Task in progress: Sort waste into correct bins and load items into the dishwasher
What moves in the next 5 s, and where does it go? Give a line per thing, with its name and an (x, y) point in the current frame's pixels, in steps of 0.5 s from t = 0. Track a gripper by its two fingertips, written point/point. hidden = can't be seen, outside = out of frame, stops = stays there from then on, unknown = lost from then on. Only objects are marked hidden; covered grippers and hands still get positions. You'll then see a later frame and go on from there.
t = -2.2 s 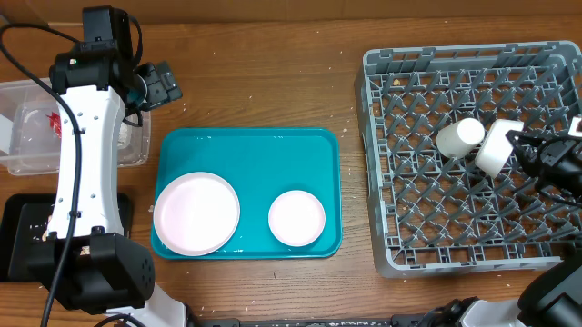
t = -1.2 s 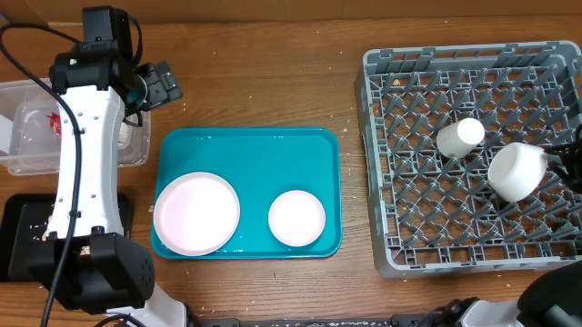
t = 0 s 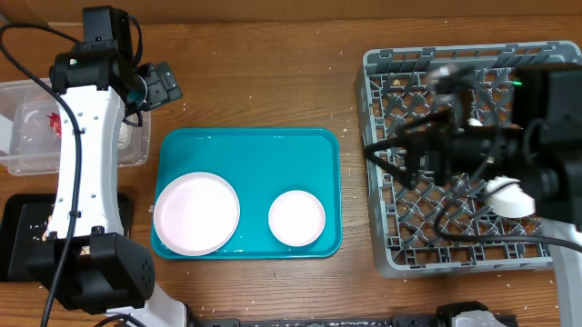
pink bowl: (296, 218) (296, 218) (296, 218) (296, 218) (296, 218) (306, 214) (422, 122) (474, 88) (493, 85) (506, 86) (511, 91)
robot's right gripper: (370, 156)/(395, 132) (298, 147)/(339, 143) (264, 205)/(296, 203) (263, 218)/(284, 216) (268, 218)/(282, 217) (280, 215)/(280, 215) (381, 100)/(381, 100) (515, 65)/(515, 65) (509, 68)/(509, 69) (504, 81)/(504, 81) (505, 85)/(505, 85)

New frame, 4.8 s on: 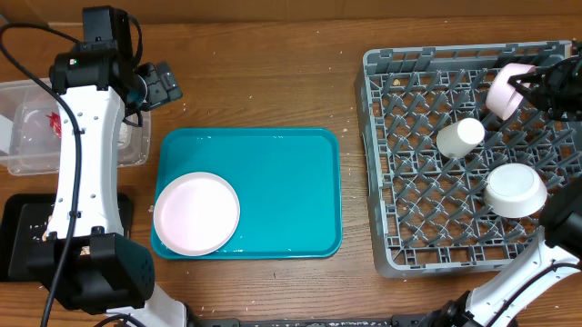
white bowl: (515, 191) (514, 191) (507, 197) (505, 197) (505, 197) (505, 197) (505, 197) (505, 197) (508, 194) (513, 180) (514, 155)
pink bowl: (509, 91) (515, 92) (536, 112) (534, 133) (534, 133) (534, 133) (534, 133) (534, 132) (533, 130) (527, 114) (513, 87)
grey dish rack: (477, 158) (478, 158) (482, 159) (482, 162) (482, 162) (482, 162) (482, 162) (482, 161) (483, 158) (483, 148) (478, 128)
white cup: (460, 138) (460, 138) (465, 136) (466, 135) (466, 135) hidden (466, 135) (466, 135) (466, 135) (464, 127) (456, 110)
robot's right gripper: (504, 84)/(504, 84) (517, 89)/(517, 89) (558, 105)/(560, 126) outside (397, 91)/(443, 106) (345, 126)/(390, 137) (349, 143)/(389, 151) (363, 151)/(378, 153) (373, 155)/(375, 156) stops

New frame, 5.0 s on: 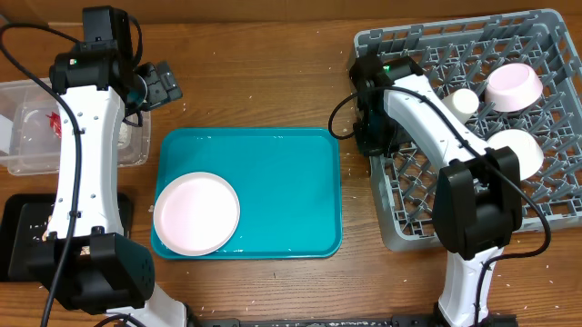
pink plate: (196, 213) (196, 213) (196, 213) (196, 213) (196, 213) (196, 213) (196, 213) (196, 213) (215, 209) (246, 188) (277, 166)
robot's right gripper: (375, 156)/(378, 155) (375, 153)/(377, 153) (367, 155)/(391, 153) (344, 119)/(382, 120) (258, 147)/(286, 139) (221, 186)/(244, 178) (229, 195)/(248, 190) (236, 200)/(250, 197) (255, 200)/(259, 199) (307, 171)/(311, 171) (312, 169)/(324, 170)

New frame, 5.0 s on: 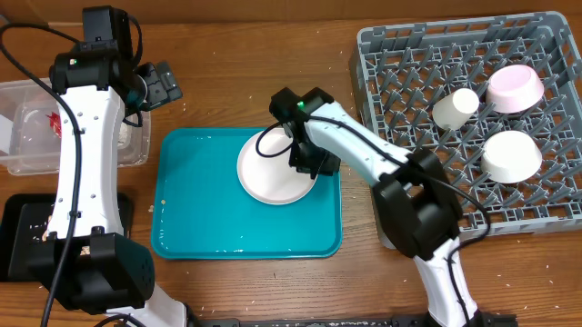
pink plate: (277, 166) (277, 166) (278, 167) (278, 169) (318, 110) (406, 51) (430, 49) (428, 60) (422, 62) (415, 60) (413, 60)
robot's right gripper: (312, 169)/(324, 170) (308, 154)/(323, 156) (309, 171)/(322, 173) (317, 177)/(317, 177) (352, 130)/(352, 130) (469, 64)/(469, 64) (472, 65)/(472, 65) (472, 69)/(472, 69) (469, 75)/(469, 75) (419, 82)/(467, 82) (418, 69)/(474, 81)

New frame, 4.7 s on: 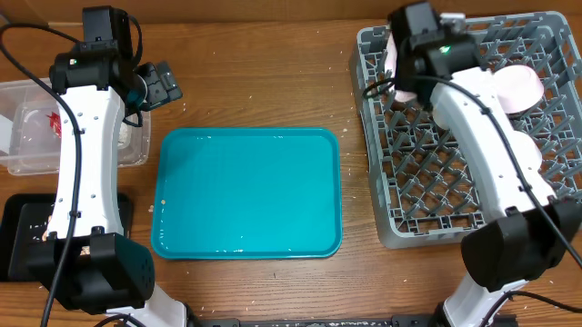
robot's right gripper: (417, 77)/(469, 81) (434, 91)/(492, 110) (442, 162)/(496, 188) (433, 186)/(477, 214) (433, 191)/(477, 219) (432, 174)/(474, 195) (415, 174)/(459, 174) (413, 182)/(458, 178) (406, 188)/(453, 179) stops

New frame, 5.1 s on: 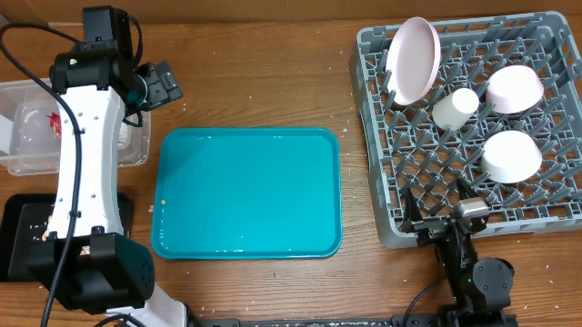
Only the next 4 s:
robot's left gripper: (126, 112)/(171, 90) (125, 121)/(171, 102) (117, 122)/(167, 101) (169, 142)/(214, 141) (170, 172)/(216, 175) (168, 185)/(215, 189) (167, 190)/(214, 194) (176, 188)/(223, 196) (174, 188)/(222, 195)

